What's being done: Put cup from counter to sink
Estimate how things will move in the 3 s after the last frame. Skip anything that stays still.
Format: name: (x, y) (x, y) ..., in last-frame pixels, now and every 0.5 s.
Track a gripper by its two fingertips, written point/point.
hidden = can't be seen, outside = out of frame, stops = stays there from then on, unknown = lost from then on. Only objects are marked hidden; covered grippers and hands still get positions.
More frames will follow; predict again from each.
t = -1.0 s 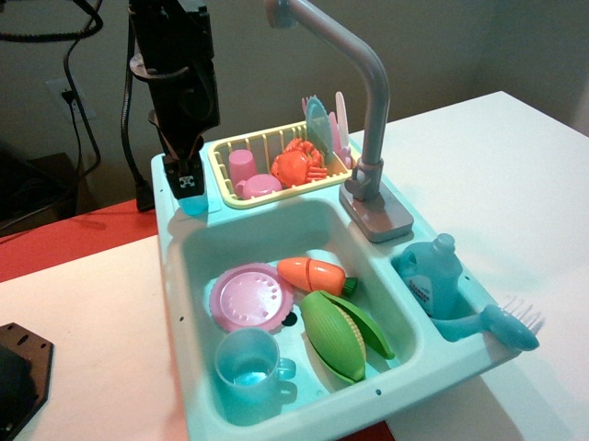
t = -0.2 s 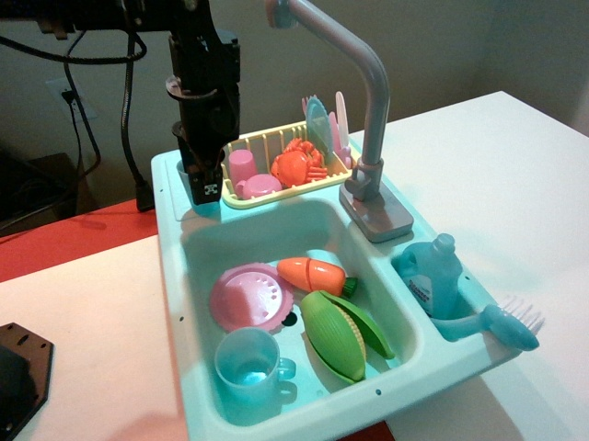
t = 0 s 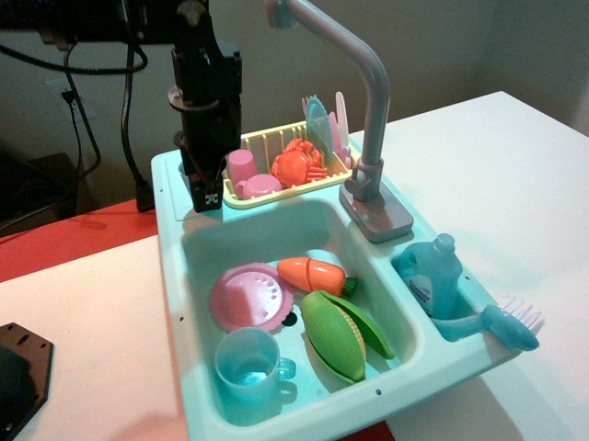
small blue cup: (201, 186) (198, 185) (200, 182) (243, 183) (250, 244) (250, 268) (248, 273)
black robot gripper: (209, 210)/(203, 185) (205, 214)/(200, 189) (205, 211)/(202, 189) (256, 219)/(244, 195) (263, 290)/(252, 261) (261, 313)/(253, 282) (261, 318)/(253, 285)

